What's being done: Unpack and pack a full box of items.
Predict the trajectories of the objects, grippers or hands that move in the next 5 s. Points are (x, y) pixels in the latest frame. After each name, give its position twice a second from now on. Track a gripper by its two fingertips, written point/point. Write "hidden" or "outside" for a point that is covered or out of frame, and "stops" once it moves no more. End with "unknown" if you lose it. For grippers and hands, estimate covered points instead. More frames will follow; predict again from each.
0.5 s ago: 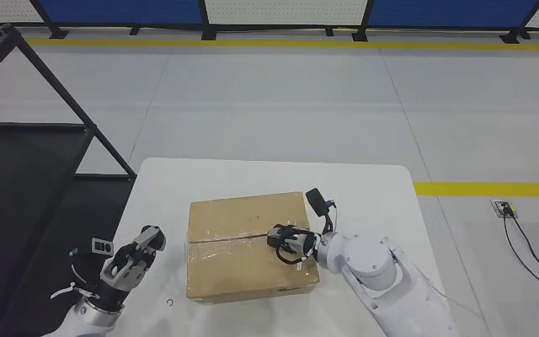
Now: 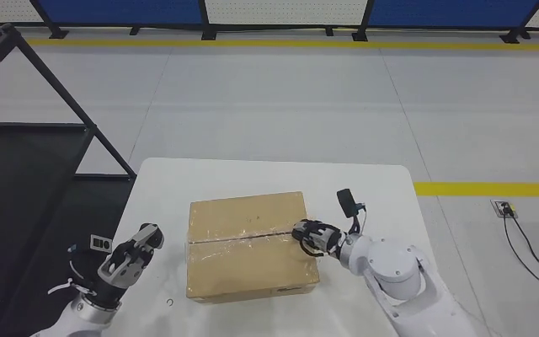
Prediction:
taped cardboard box: (250, 247) (250, 247) (250, 247) (250, 247) (250, 247) (250, 247) (250, 247) (250, 247) (243, 248) (238, 249) (238, 249)
robot's left gripper: (157, 224)/(154, 223) (159, 224)/(157, 223) (196, 238)/(195, 237) (176, 235)/(175, 234) (153, 229)/(151, 227) (145, 229)/(143, 228) (132, 226)/(130, 225) (122, 227)/(120, 227) (115, 230)/(113, 229) (115, 231)/(113, 231) (131, 238)/(94, 230)
robot's right gripper: (293, 224)/(293, 224) (293, 221)/(294, 221) (290, 214)/(290, 214) (287, 215)/(287, 215) (267, 234)/(267, 234) (281, 224)/(281, 224) (254, 232)/(254, 232) (224, 236)/(225, 236) (202, 241)/(203, 241) (195, 227)/(195, 227) (199, 205)/(206, 207)

